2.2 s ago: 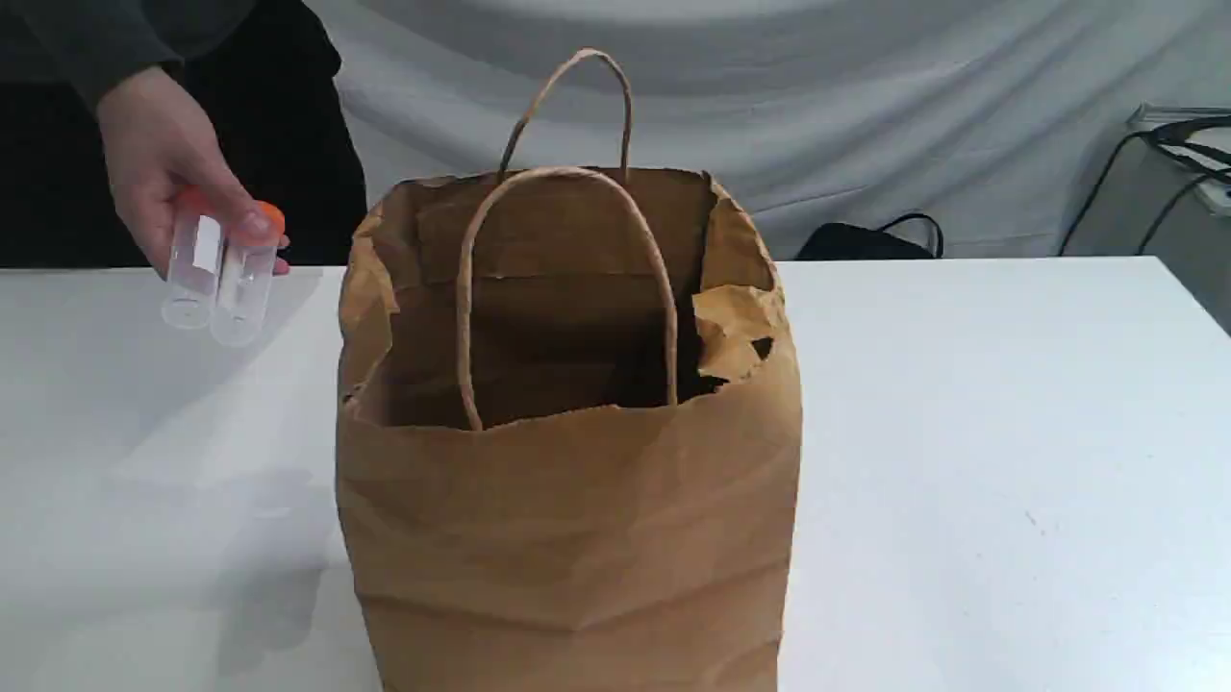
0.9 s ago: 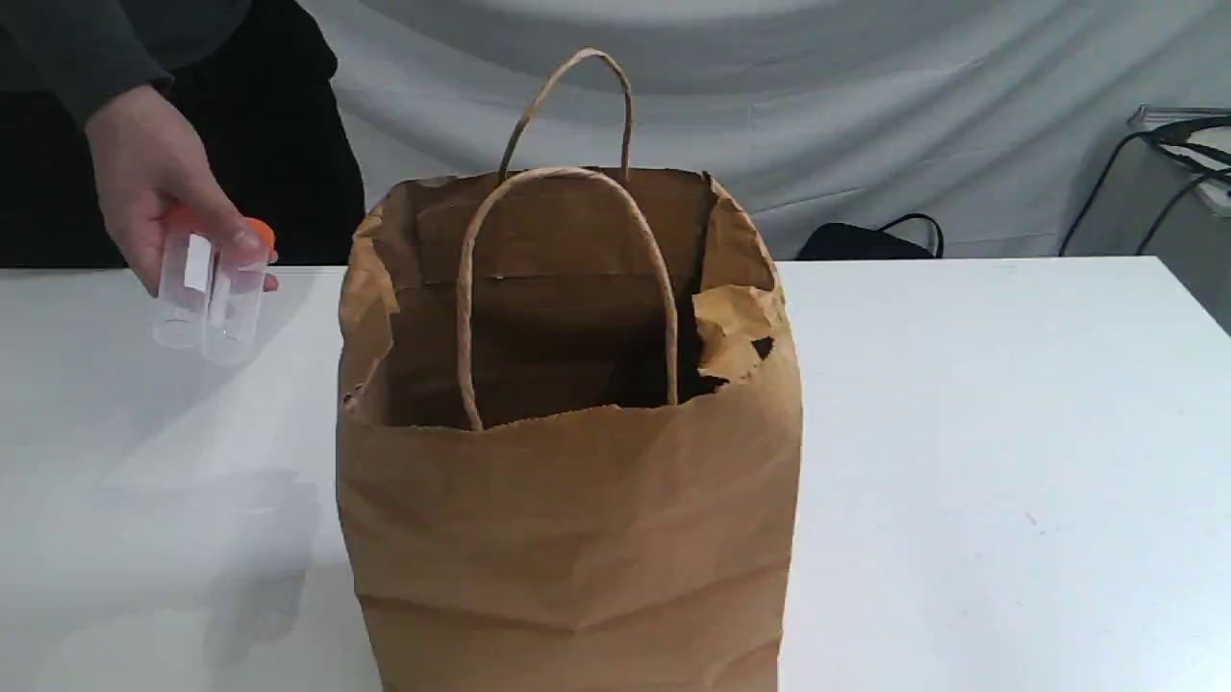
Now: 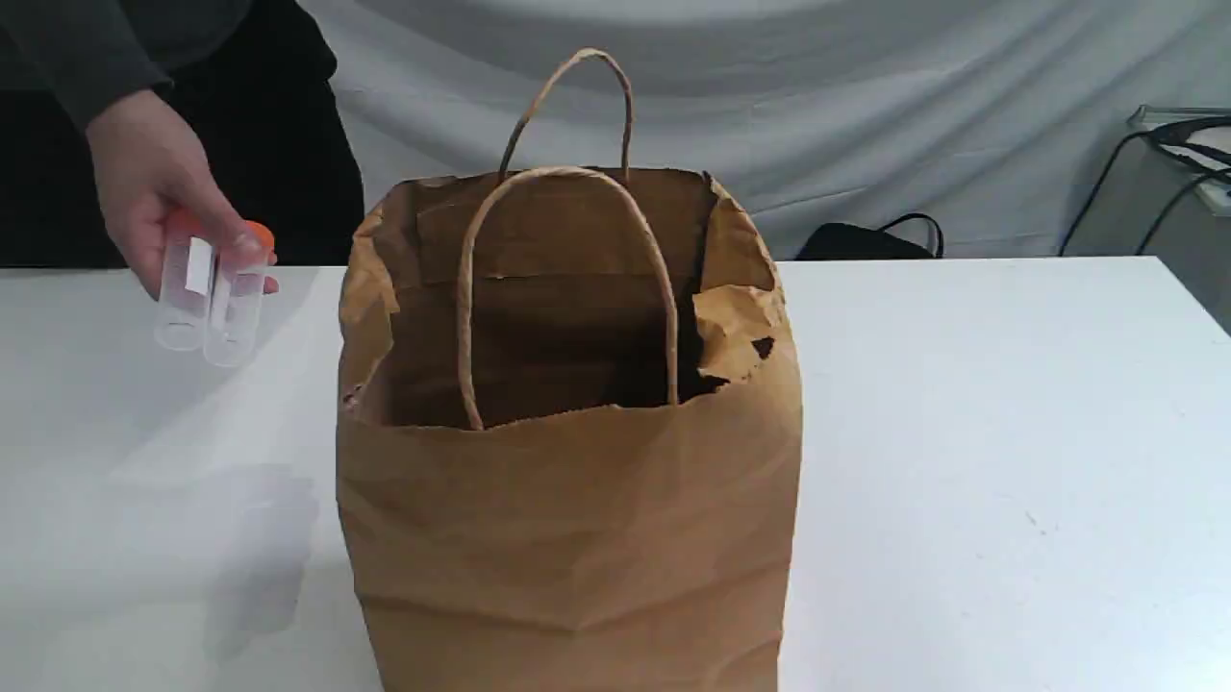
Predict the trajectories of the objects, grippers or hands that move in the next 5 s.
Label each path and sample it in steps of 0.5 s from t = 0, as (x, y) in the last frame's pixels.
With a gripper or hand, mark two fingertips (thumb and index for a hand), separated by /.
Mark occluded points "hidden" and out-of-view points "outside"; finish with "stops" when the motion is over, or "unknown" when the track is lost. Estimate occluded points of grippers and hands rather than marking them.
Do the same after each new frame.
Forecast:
clear tube with orange cap: (187, 279) (187, 278) (187, 277) (198, 272) (217, 265) (213, 281) (209, 296) (206, 304) (227, 281) (265, 247) (275, 235)
clear tube with orange cap: (239, 294) (239, 293) (239, 292) (250, 288) (269, 281) (264, 294) (259, 308) (256, 316) (279, 295) (317, 263) (325, 252)
left gripper: outside outside outside outside outside outside outside outside (415, 165)/(435, 138) (447, 198)/(461, 168) (474, 222)/(486, 194)
right gripper: outside outside (762, 294)/(793, 236) (657, 321)/(695, 247) (564, 325)/(602, 263) (572, 319)/(599, 275) (581, 313)/(595, 287) stops
human hand: (254, 248)/(273, 286) (253, 247)/(271, 285) (252, 246)/(269, 284) (264, 242)/(281, 281) (283, 236)/(300, 275) (278, 250)/(296, 288) (273, 264)/(292, 300) (269, 272)/(290, 308) (290, 252)/(309, 290) (327, 219)/(338, 257) (335, 207)/(343, 245)

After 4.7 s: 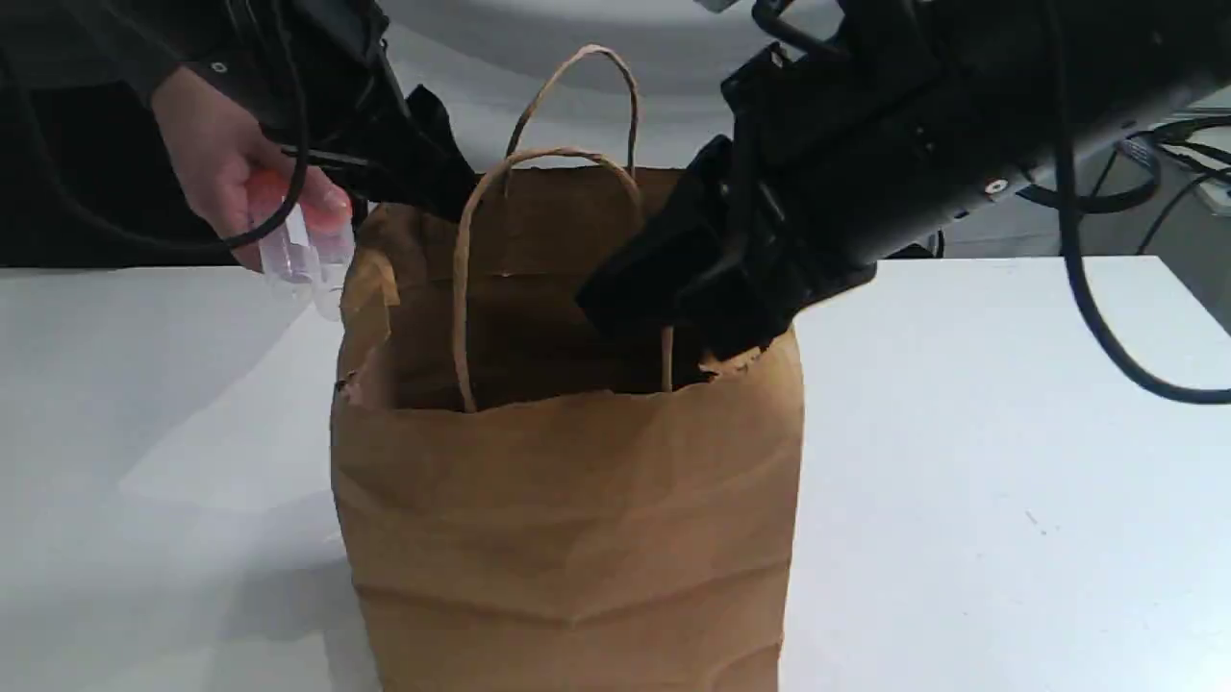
brown paper bag: (567, 446) (567, 444) (585, 445) (630, 454) (643, 459) (627, 420) (585, 360) (571, 362) (579, 374) stops
left gripper: (467, 219)/(479, 188) (478, 224)/(491, 198) (476, 240)/(490, 218) (456, 272)/(470, 253) (458, 283)/(471, 264) (467, 231)/(483, 209) (464, 154)/(480, 130) (465, 168)/(480, 145) (485, 189)/(501, 168) (497, 186)/(510, 165) (492, 181)/(505, 160)
right gripper: (581, 309)/(592, 290) (583, 308)/(594, 288) (578, 244)/(583, 221) (563, 84)/(554, 56) (564, 56)/(553, 27) (567, 60)/(556, 31) (596, 122)/(588, 96) (639, 255)/(635, 229) (650, 304)/(648, 278) (620, 289)/(622, 266) (644, 213)/(642, 186)

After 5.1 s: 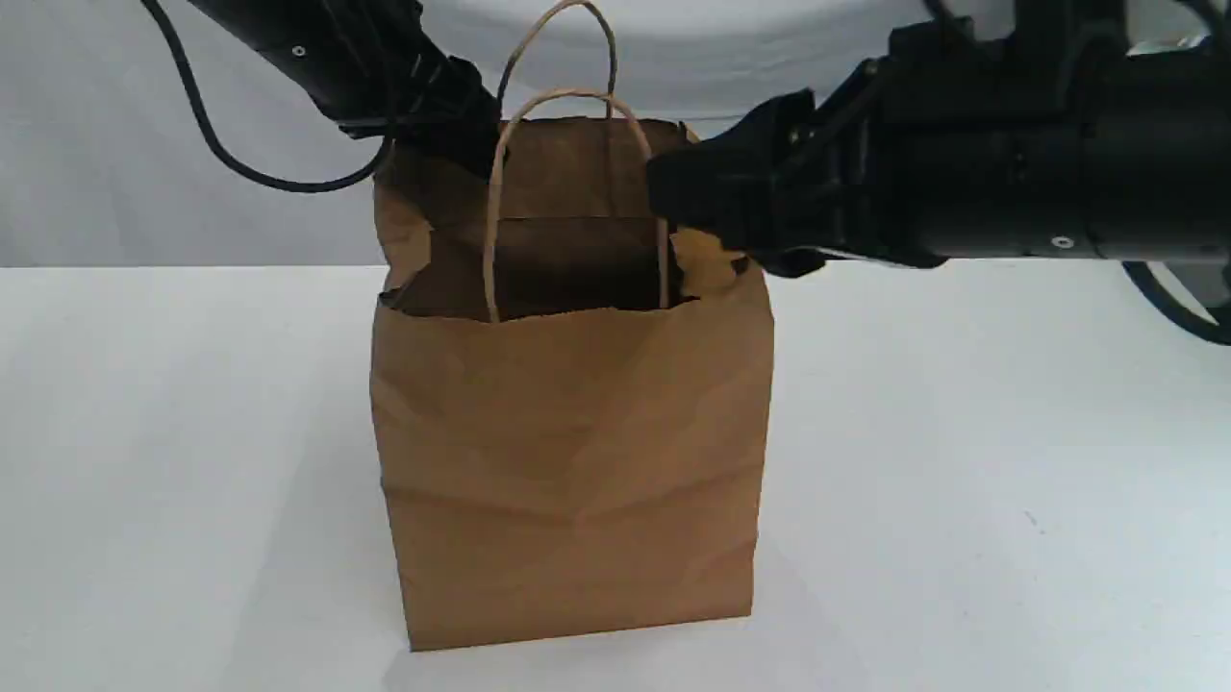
left gripper: (490, 181)/(504, 160) (406, 113)/(423, 90) (321, 46)/(341, 20) outside outside outside outside outside outside outside outside
right gripper: (652, 194)/(648, 167) (772, 182)/(768, 151) (892, 170)/(888, 134) outside outside outside outside outside outside outside outside

